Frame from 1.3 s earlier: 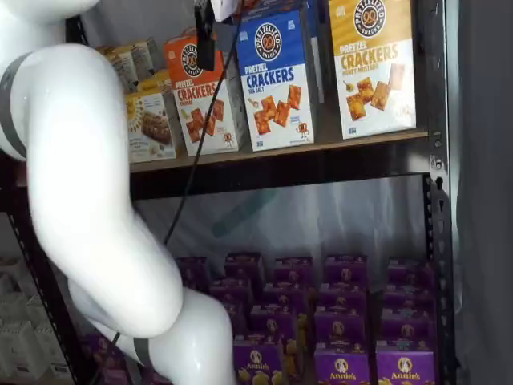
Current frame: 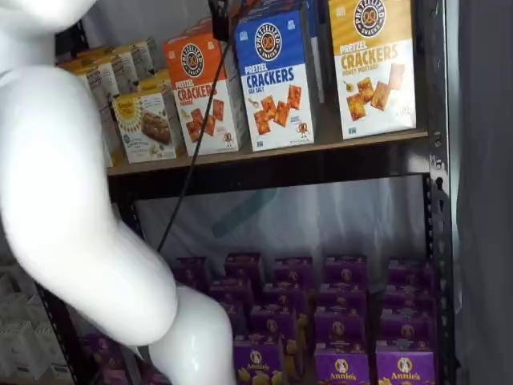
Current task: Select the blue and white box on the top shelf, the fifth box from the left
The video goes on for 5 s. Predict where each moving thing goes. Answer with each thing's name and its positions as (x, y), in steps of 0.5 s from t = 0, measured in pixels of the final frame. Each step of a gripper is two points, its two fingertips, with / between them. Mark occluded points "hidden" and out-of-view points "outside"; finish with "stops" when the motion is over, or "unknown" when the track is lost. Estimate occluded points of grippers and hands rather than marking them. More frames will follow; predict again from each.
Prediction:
black robot gripper: (217, 38)/(225, 41) (229, 40)/(238, 42) (241, 42)/(250, 43) (253, 43)/(262, 44) (256, 47)/(264, 48) (252, 44)/(261, 45) (255, 45)/(264, 46) (257, 50)/(266, 51) (259, 49)/(268, 49) (261, 45)/(270, 45) (261, 45)/(270, 45)

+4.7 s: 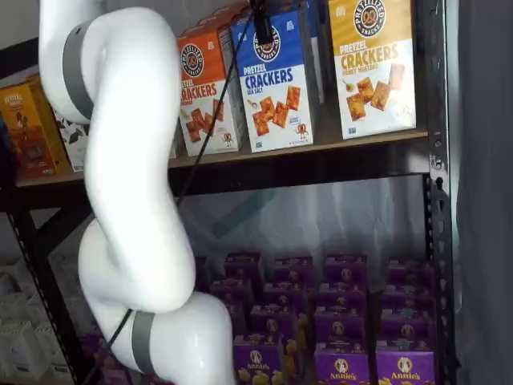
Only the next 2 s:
blue and white pretzel crackers box: (275, 80) (274, 81) (275, 82) (273, 82) (265, 85)
black robot gripper: (261, 43)/(270, 43) (261, 46)/(269, 46) (261, 47)/(269, 47) (259, 47)/(268, 47) (252, 49)/(261, 49)

